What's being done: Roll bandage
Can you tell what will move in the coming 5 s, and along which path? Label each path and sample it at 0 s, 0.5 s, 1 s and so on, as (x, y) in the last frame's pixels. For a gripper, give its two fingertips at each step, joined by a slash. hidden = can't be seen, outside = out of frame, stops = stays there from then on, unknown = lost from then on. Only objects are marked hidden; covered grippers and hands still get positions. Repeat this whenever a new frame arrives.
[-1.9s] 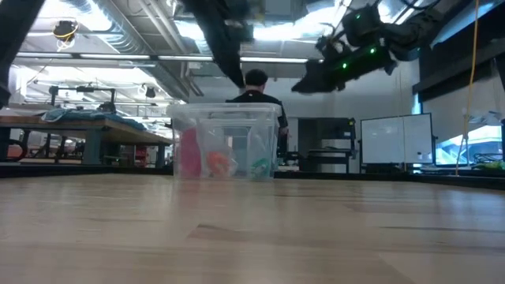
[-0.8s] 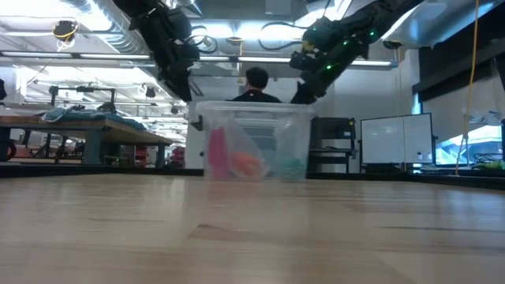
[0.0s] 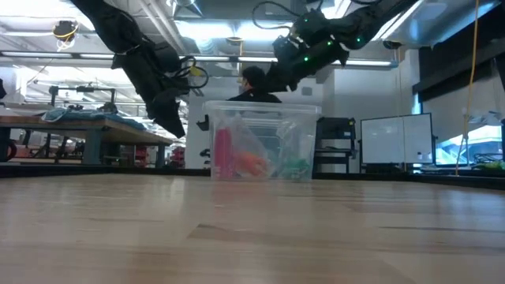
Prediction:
robot's left gripper: (180, 137)/(182, 136) (183, 136)/(184, 135) (189, 136)/(190, 134) (197, 139)/(198, 137) (194, 124)/(196, 123) (197, 109)/(198, 107) (178, 130)/(181, 129) (199, 132)/(202, 131) (197, 125)/(200, 124) (203, 127)/(206, 126) (196, 118)/(199, 117)
robot's right gripper: (253, 88)/(256, 92) (263, 91)/(263, 99) (246, 75)/(247, 81) (234, 108)/(236, 112) (232, 119)/(234, 123) stops

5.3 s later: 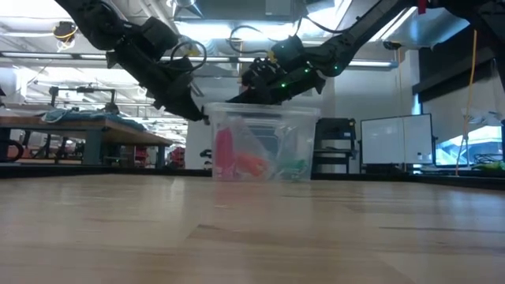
robot's left gripper: (199, 116)/(203, 115) (214, 97)/(218, 95) (206, 53)/(209, 51) (208, 88)/(206, 84) (205, 115)/(209, 115) (198, 116)/(202, 116) (188, 61)/(188, 60) (157, 73)/(157, 72) (149, 75)/(149, 74) (139, 82)/(139, 82) (138, 82)/(138, 82)
robot's right gripper: (228, 125)/(231, 127) (227, 124)/(230, 126) (238, 60)/(241, 66) (286, 75)/(282, 85) (260, 109)/(263, 110) (256, 111)/(258, 112) (308, 64)/(308, 68) (357, 78)/(356, 80) (376, 80)/(375, 80) (381, 90)/(380, 91) (386, 90)/(386, 92)

